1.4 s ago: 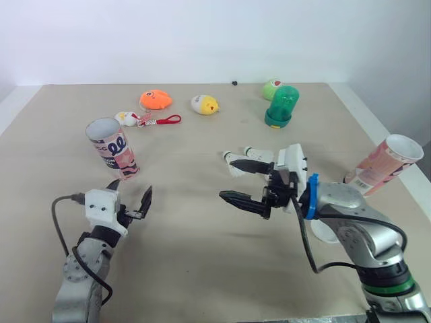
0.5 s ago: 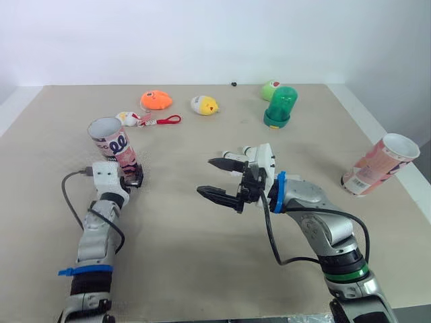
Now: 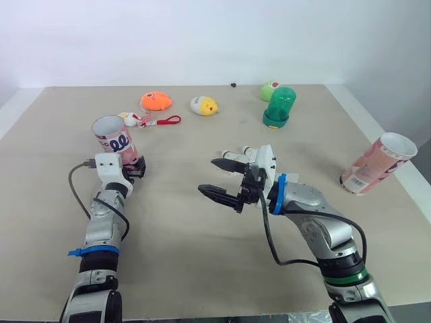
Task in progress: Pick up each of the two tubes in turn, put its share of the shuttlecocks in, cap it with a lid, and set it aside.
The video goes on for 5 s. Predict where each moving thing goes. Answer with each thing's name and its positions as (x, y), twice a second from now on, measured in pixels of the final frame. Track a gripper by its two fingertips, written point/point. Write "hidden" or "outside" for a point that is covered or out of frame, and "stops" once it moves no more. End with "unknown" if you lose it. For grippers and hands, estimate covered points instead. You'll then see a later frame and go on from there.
pink tube with blue lettering: (118, 145) (118, 145) (118, 146) (118, 181) (122, 206) (127, 203) (131, 195) (136, 192) (140, 192) stops
white shuttlecock: (234, 164) (233, 163) (232, 162) (229, 161) (225, 160) (216, 153) (179, 167) hidden hidden hidden hidden
white shuttlecock: (284, 182) (283, 181) (281, 181) (278, 180) (274, 179) (274, 179) (275, 178) (278, 178) (278, 178) (278, 178) (254, 176)
white shuttlecock: (257, 156) (256, 156) (255, 156) (252, 154) (248, 153) (248, 153) (250, 153) (253, 154) (253, 155) (254, 155) hidden
left gripper: (115, 157)/(143, 156) (114, 158)/(142, 156) (113, 158)/(141, 157) (110, 191)/(124, 201) (110, 214)/(114, 232) (114, 211)/(119, 229) (121, 204)/(126, 222) (125, 201)/(131, 218) (129, 201)/(134, 218) stops
right gripper: (197, 187)/(210, 161) (198, 183)/(213, 158) (200, 180)/(217, 156) (205, 179)/(227, 162) (207, 171)/(227, 163) (205, 159)/(219, 157) (177, 175)/(186, 171) (175, 182)/(188, 162) (230, 185)/(255, 168) (251, 185)/(281, 180) (228, 180)/(251, 177)

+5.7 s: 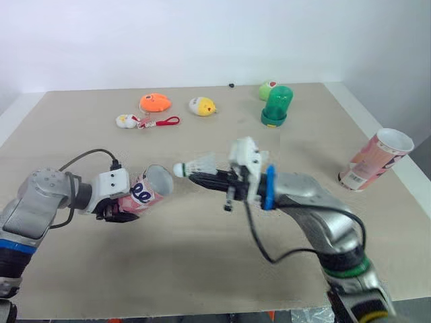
pink tube with blue lettering: (145, 190) (145, 191) (146, 191) (147, 191) (147, 191) (147, 190) (148, 189) (148, 189) (149, 189) (162, 187) (194, 175)
white shuttlecock: hidden hidden hidden (257, 156) (254, 153) (217, 157) (170, 172) hidden hidden (173, 176) (196, 163)
left gripper: (134, 200)/(139, 217) (135, 200)/(140, 217) (135, 200)/(141, 217) (136, 200)/(142, 217) (136, 200)/(141, 217) (137, 200)/(142, 217) (137, 199)/(143, 217) (138, 199)/(143, 216) (138, 199)/(144, 216) (155, 197)/(162, 214) (192, 187)/(208, 199)
right gripper: (188, 177)/(195, 172) (205, 174)/(219, 170) (223, 171)/(243, 167) (236, 166)/(261, 162) (236, 153)/(253, 150) (209, 162)/(217, 159) (162, 182)/(168, 176) (154, 183)/(158, 178) (145, 184)/(148, 180) (191, 171)/(193, 166) (282, 205)/(289, 184)

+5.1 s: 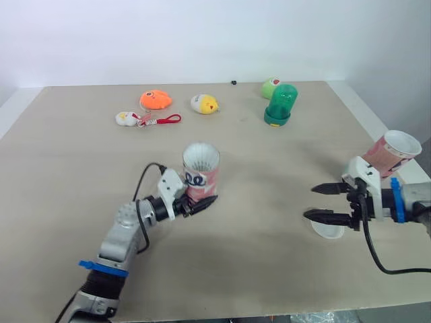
pink tube with blue lettering: (201, 172) (202, 180) stops
white shuttlecock: (201, 160) (202, 169) (201, 170) (204, 171) (203, 170) hidden hidden hidden hidden hidden hidden
round white plastic lid: (328, 224) (326, 222) (323, 219) (272, 155) (207, 155) (199, 161) (202, 162) (203, 163) stops
right gripper: (302, 214)/(310, 190) (314, 220)/(325, 197) (315, 212)/(320, 204) (267, 142)/(269, 136) (198, 140)/(198, 135) (189, 148)/(188, 143) (192, 150)/(192, 145) (193, 153)/(193, 148) (192, 158)/(192, 153) stops

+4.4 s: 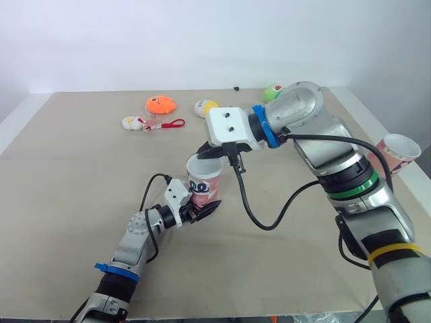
pink tube with blue lettering: (204, 180) (203, 181) (202, 181) (201, 181) (200, 184) (202, 186) (206, 184) (207, 185) (204, 187) (188, 190) (194, 186)
round white plastic lid: (205, 165) (204, 165) (202, 166) (201, 166) (200, 168) (202, 170) (206, 168) (207, 170) (204, 171) (186, 174) (192, 168)
left gripper: (203, 188)/(222, 200) (202, 189)/(221, 200) (202, 189)/(221, 201) (201, 190)/(220, 201) (200, 192)/(218, 204) (202, 194)/(220, 206) (205, 193)/(223, 205) (205, 194)/(225, 206) (197, 194)/(217, 214) (167, 199)/(177, 226) (180, 201)/(190, 227)
right gripper: (197, 157)/(197, 153) (195, 157)/(195, 153) (193, 157)/(193, 153) (191, 157)/(191, 153) (188, 162)/(188, 156) (187, 165)/(186, 155) (192, 156)/(190, 146) (197, 173)/(196, 167) (199, 170)/(201, 155) (225, 212)/(232, 183) (199, 215)/(213, 188)

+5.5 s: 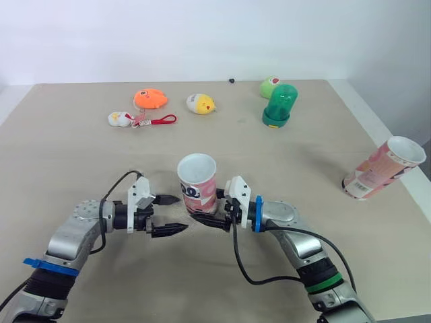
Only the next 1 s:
pink tube with blue lettering: (198, 184) (308, 137) (326, 153)
round white plastic lid: (197, 168) (322, 117) (343, 136)
left gripper: (181, 200)/(189, 225) (191, 159)/(205, 185) (195, 161)/(209, 186)
right gripper: (190, 215)/(207, 192) (281, 156)/(307, 154) (290, 169)/(317, 166)

